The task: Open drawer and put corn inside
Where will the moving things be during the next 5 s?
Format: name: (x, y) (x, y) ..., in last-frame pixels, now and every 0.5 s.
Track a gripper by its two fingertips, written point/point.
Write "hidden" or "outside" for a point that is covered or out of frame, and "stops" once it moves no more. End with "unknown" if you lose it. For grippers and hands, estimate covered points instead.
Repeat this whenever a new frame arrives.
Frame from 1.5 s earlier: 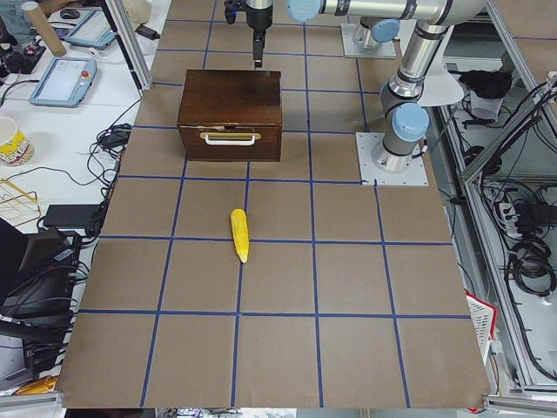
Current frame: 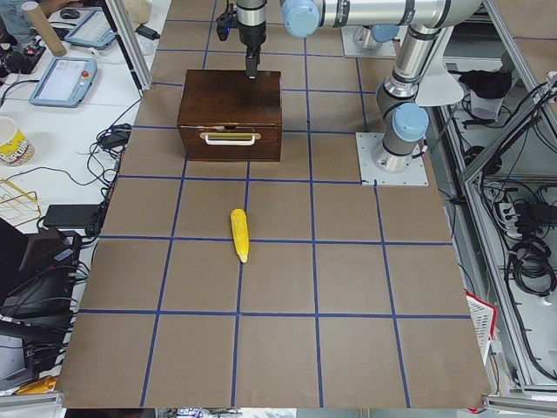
robot's left gripper: (253, 86)/(256, 68) (246, 116)/(250, 95) (239, 145)/(244, 122) (235, 162)/(240, 139) (235, 166)/(239, 142) (233, 165)/(237, 141) (233, 164)/(235, 139) (236, 164)/(234, 140) (236, 166)/(235, 142) (234, 166)/(235, 142) (231, 168)/(234, 144)

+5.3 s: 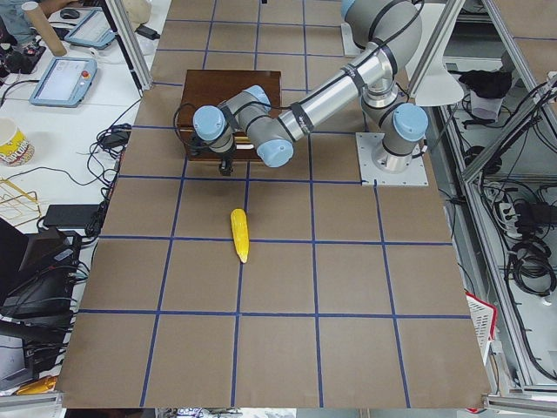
wooden drawer with white handle: (231, 127) (231, 129) (230, 134) (230, 139) (230, 145) (230, 149) stops
robot's left gripper: (231, 169)/(233, 145) (231, 171)/(234, 147) (231, 178)/(233, 153) (231, 183)/(232, 158) (234, 191)/(234, 166) (235, 196)/(235, 171) (235, 197)/(235, 172) (234, 206)/(238, 181) (235, 231)/(246, 208) (234, 235)/(254, 218) (227, 235)/(251, 226)

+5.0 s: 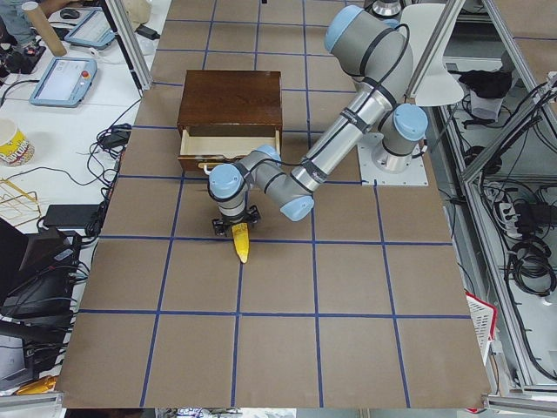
yellow corn cob: (239, 234) (239, 234) (239, 235) (236, 231) (231, 224) (226, 212) (221, 166) (224, 141) (229, 136) (233, 137) (236, 139)
robot's left gripper: (227, 235)/(251, 226) (229, 237)/(252, 228) (232, 237)/(249, 231) (235, 237)/(242, 234) (228, 231)/(235, 229) (223, 207)/(228, 204) (219, 170)/(224, 166) (221, 141)/(224, 137) (230, 139)/(230, 135) (235, 138)/(235, 133) (236, 142)/(236, 138)

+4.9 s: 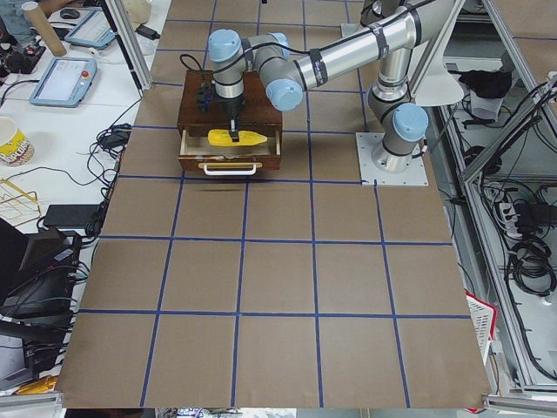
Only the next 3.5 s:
yellow corn cob: (236, 138) (239, 146) (244, 149) stops
robot's left gripper: (236, 142)/(236, 137) (235, 145)/(235, 133) (236, 136)/(236, 117) (248, 99)/(247, 82) (263, 69)/(265, 53) (260, 53)/(263, 36) (257, 61)/(259, 44) (259, 68)/(259, 50)

